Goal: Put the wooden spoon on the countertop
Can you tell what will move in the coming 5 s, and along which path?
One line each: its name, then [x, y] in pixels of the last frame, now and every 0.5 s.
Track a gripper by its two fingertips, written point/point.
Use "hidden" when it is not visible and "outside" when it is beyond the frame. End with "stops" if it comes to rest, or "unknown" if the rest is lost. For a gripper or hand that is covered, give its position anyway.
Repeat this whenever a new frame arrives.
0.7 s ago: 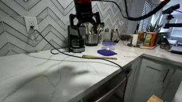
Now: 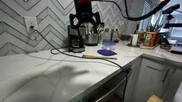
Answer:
gripper: [96, 34]/[81, 37] [96, 34]/[81, 37] [96, 33]/[82, 37] [102, 27]/[91, 28] [107, 24]/[98, 24] [106, 26]/[98, 25] [105, 27]/[97, 27] [105, 27]/[97, 26] [104, 27]/[97, 27] [101, 29]/[95, 29] [101, 30]/[95, 30]

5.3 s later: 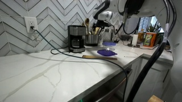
light wooden spoon: [96, 33] [96, 33] [95, 33] [95, 33] [95, 31] [95, 28] [95, 24] [96, 19] [98, 17] [101, 35] [104, 51]
gripper: [100, 31]/[94, 30] [99, 32]/[94, 32] [97, 33]/[95, 32] [96, 31]/[95, 31] [96, 27]/[94, 27] [96, 23]/[94, 23] [96, 19]/[95, 18] [96, 17]/[94, 17] [99, 16]/[97, 16] [102, 19]/[101, 19] [106, 23]/[105, 22]

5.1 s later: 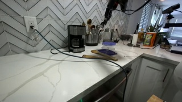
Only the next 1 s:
gripper: [105, 25]/[104, 24] [106, 31]/[103, 29] [107, 36]/[101, 35]

